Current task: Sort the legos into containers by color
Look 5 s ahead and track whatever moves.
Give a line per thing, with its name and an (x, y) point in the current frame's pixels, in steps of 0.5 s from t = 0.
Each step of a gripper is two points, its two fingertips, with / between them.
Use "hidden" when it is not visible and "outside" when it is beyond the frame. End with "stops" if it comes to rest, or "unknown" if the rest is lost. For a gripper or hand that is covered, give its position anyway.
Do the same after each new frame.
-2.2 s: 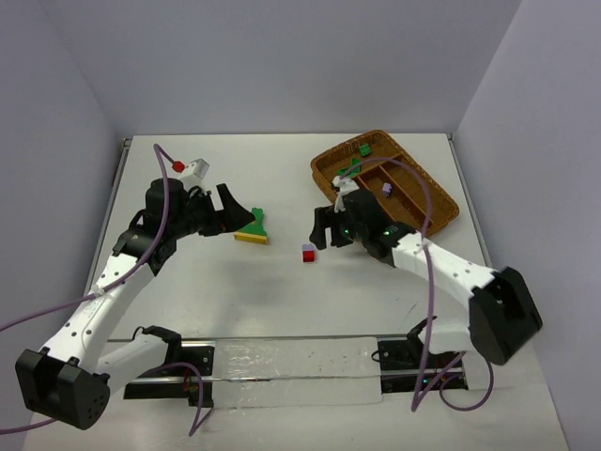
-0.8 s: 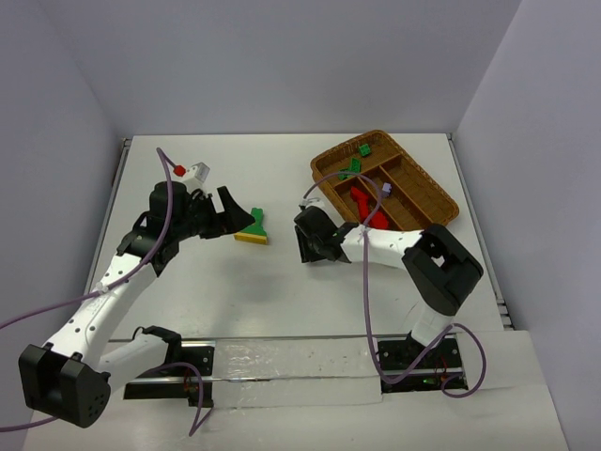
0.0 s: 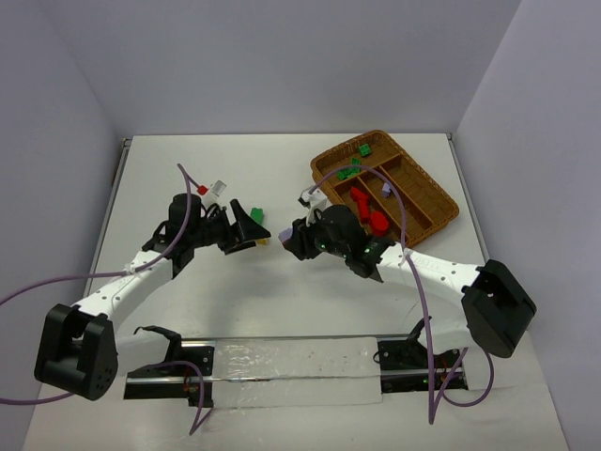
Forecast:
small red brick: (289, 243) (285, 248) (285, 250) (292, 250) hidden (355, 196) (348, 199) stops
small purple brick: (285, 236) (282, 242) (280, 241) (271, 228) (261, 221) (258, 226) (258, 227) (260, 230) stops
robot's left gripper: (256, 242)/(270, 233) (269, 243)/(279, 234) (278, 242)/(283, 238) (267, 231)/(270, 226) (255, 223)/(260, 218) (253, 231)/(258, 226) (254, 229)/(259, 225) (263, 238)/(269, 235) (265, 235)/(270, 231) stops
robot's right gripper: (285, 245)/(294, 239) (281, 250)/(289, 244) (280, 252)/(287, 246) (290, 253)/(298, 247) (354, 209)/(365, 210) (350, 190)/(362, 193) (341, 184)/(363, 186) (295, 224)/(310, 207) (269, 243)/(288, 229) (265, 240)/(281, 229) (263, 237)/(270, 231)

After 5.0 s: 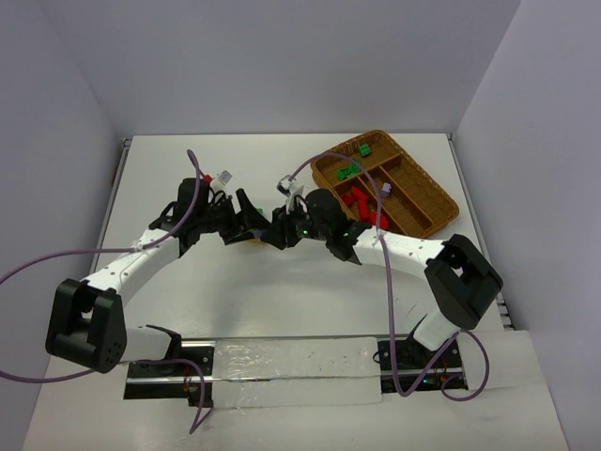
small purple brick: (260, 233) hidden hidden hidden (395, 211) hidden hidden hidden hidden hidden (395, 211)
tall green printed brick: (256, 216) (256, 216) (256, 216) (256, 216) (256, 216) (256, 216) (256, 216) (251, 212) (237, 189) (233, 188) (230, 189)
flat green rectangular brick: hidden hidden (253, 227) (253, 227) (253, 227) (253, 227) (253, 227) (250, 223) (243, 202) (240, 201) (238, 204)
rounded green brick: hidden hidden (259, 233) (259, 233) (259, 233) (259, 233) (259, 233) (257, 227) (251, 202) stops
rounded green brick: hidden hidden (243, 231) (243, 231) (243, 231) (243, 231) (243, 231) (241, 227) (236, 212) stops
long yellow plate: (251, 238) (251, 238) (251, 238) (251, 238) (251, 238) (251, 238) (251, 238) (249, 233) (246, 213) stops
robot's left gripper: (256, 235)/(271, 225) (231, 217)/(255, 205) (212, 227)/(237, 213) (205, 232)/(232, 218) (225, 233)/(253, 225) (243, 214)/(267, 214) (242, 219)/(264, 222) (248, 217)/(257, 217) (235, 194)/(242, 188) (233, 196)/(240, 190) (229, 196)/(236, 190)
robot's right gripper: (261, 237)/(268, 231) (300, 217)/(309, 214) (393, 193)/(402, 198) (398, 194)/(416, 204) (368, 189)/(389, 194) (359, 204)/(380, 207) (359, 209)/(379, 212) (359, 209)/(379, 212) (325, 211)/(345, 208) (257, 219)/(277, 211) (235, 209)/(253, 202)

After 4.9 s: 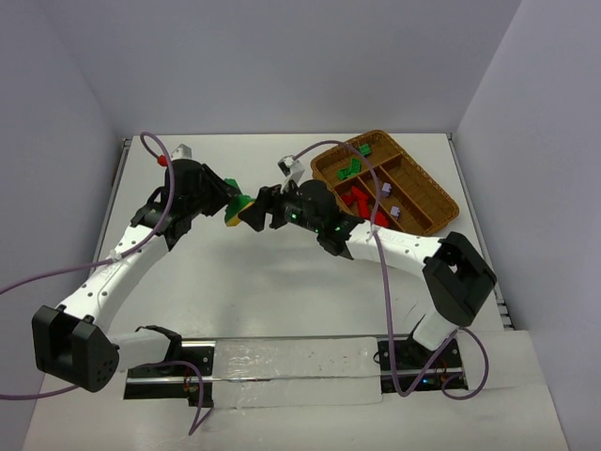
tall green printed brick: (230, 189) (228, 191) (226, 202) (234, 240) (240, 243) stops
flat green rectangular brick: (238, 202) (242, 215) (272, 231) (320, 228) (315, 235) (289, 247) (284, 250) (286, 248) (285, 244) (283, 242) (280, 242)
rounded green brick: (247, 202) (251, 214) (281, 232) (329, 229) (323, 235) (296, 241) (287, 241) (287, 236) stops
rounded green brick: (232, 213) (237, 225) (268, 241) (316, 236) (312, 244) (290, 254) stops
long yellow plate: (242, 213) (247, 224) (277, 241) (325, 238) (320, 244) (298, 249) (293, 247) (293, 242) stops
robot's left gripper: (230, 196)/(237, 190) (227, 195)/(234, 189) (222, 203)/(229, 197) (231, 241)/(239, 238) (227, 241)/(251, 234) (195, 200)/(219, 190) (202, 224)/(225, 215) (204, 229)/(227, 220) (207, 229)/(229, 220) (208, 231)/(231, 223) (211, 232)/(233, 224)
robot's right gripper: (239, 213)/(259, 206) (233, 206)/(241, 204) (267, 232)/(276, 229) (322, 229)/(332, 227) (318, 233)/(327, 231) (277, 230)/(284, 227) (283, 247)/(291, 245) (276, 249)/(300, 241) (279, 249)/(303, 240) (275, 252)/(297, 244) (279, 247)/(291, 243)

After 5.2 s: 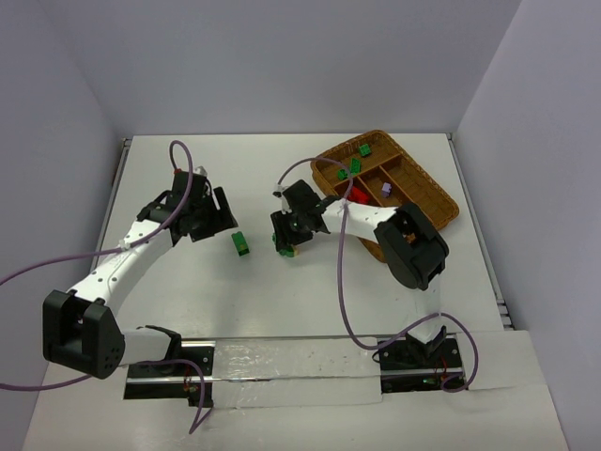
flat green rectangular brick: (279, 242) (276, 234) (271, 224) (269, 225) (269, 227) (269, 229) (269, 236) (268, 240) (267, 242) stops
rounded green brick: (283, 238) (280, 231) (277, 224) (275, 224) (274, 224) (273, 225) (273, 225) (272, 228) stops
rounded green brick: (287, 251) (285, 246) (282, 241) (281, 241) (281, 241) (282, 242) (279, 244) (277, 249) (277, 250) stops
long yellow plate: (292, 241) (290, 236) (286, 230) (285, 230) (285, 230) (285, 230) (281, 233) (281, 237) (280, 239) stops
robot's left gripper: (214, 233)/(236, 224) (235, 233)/(256, 221) (255, 222)/(269, 209) (259, 223)/(271, 212) (266, 226)/(275, 218) (268, 224)/(273, 220) (264, 226)/(269, 223) (267, 226)/(270, 226) stops
robot's right gripper: (278, 249)/(290, 245) (277, 242)/(288, 238) (273, 239)/(284, 234) (272, 238)/(282, 234) (272, 239)/(282, 234) (267, 241)/(286, 232) (287, 236)/(302, 228) (288, 232)/(297, 224) (284, 235)/(286, 228) (277, 235)/(276, 229) (276, 232)/(276, 229)

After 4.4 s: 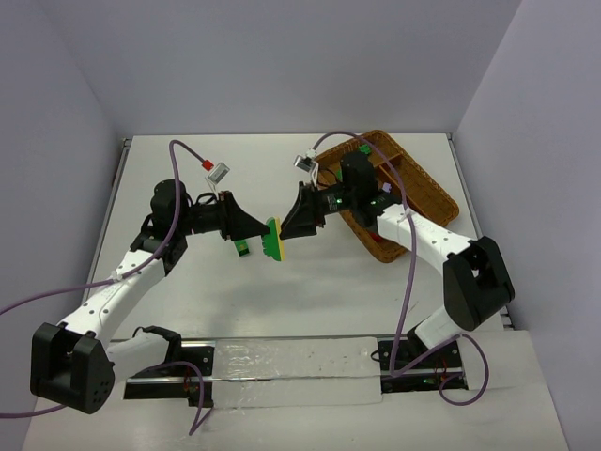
flat green rectangular brick: (267, 243) (268, 244) (268, 250) (263, 247) (259, 243) (249, 239) (236, 241) (230, 249) (229, 262) stops
rounded green brick: (272, 230) (271, 231) (272, 236) (280, 235) (289, 235) (294, 240) (296, 241) (294, 243) (293, 243) (284, 242) (282, 243)
rounded green brick: (276, 252) (277, 253) (276, 258) (283, 256) (291, 254) (296, 257) (297, 258) (296, 260) (295, 261) (287, 262) (287, 264)
long yellow plate: (280, 240) (280, 241) (280, 246) (288, 245) (297, 244) (302, 249) (304, 250) (302, 251) (301, 252) (292, 251) (291, 252)
robot's left gripper: (266, 226)/(269, 228) (266, 227)/(268, 229) (266, 233)/(268, 235) (260, 233)/(263, 235) (258, 229)/(262, 230) (242, 227)/(249, 224) (231, 232)/(239, 228) (222, 242)/(230, 237) (213, 249)/(234, 238) (256, 217)/(269, 217) (271, 233)/(275, 237)
robot's right gripper: (279, 236)/(279, 229) (276, 232)/(276, 229) (278, 238)/(277, 235) (288, 235)/(288, 233) (291, 232)/(296, 231) (300, 241)/(306, 240) (300, 242)/(306, 241) (298, 244)/(304, 243) (297, 245)/(303, 244) (288, 243)/(290, 242) (288, 243)/(288, 241)

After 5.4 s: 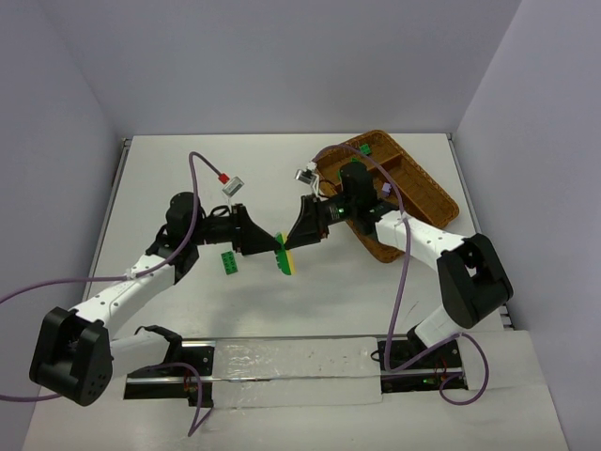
rounded green brick: (280, 244) (278, 245) (267, 238) (258, 226) (240, 236) (232, 239) (225, 233) (239, 202) (256, 192) stops
rounded green brick: (285, 265) (283, 266) (287, 248) (290, 245) (307, 249) (298, 260) (293, 265) (300, 268) stops
long yellow plate: (288, 254) (287, 254) (292, 238) (297, 236) (313, 240) (303, 251) (297, 257) (301, 258) stops
robot's left gripper: (276, 240)/(281, 244) (280, 238)/(281, 240) (267, 231)/(269, 232) (255, 223)/(261, 220) (238, 240)/(246, 236) (233, 237)/(240, 234) (217, 238)/(226, 234) (232, 205)/(241, 202) (255, 188)/(262, 184) stops
robot's right gripper: (284, 246)/(284, 244) (282, 246)/(282, 243) (289, 229)/(291, 231) (294, 227)/(300, 228) (310, 233)/(317, 233) (301, 239)/(308, 238) (292, 246)/(300, 245) (296, 254)/(310, 251) (284, 220)/(301, 213) (259, 192)/(274, 185) (258, 193)/(264, 191)

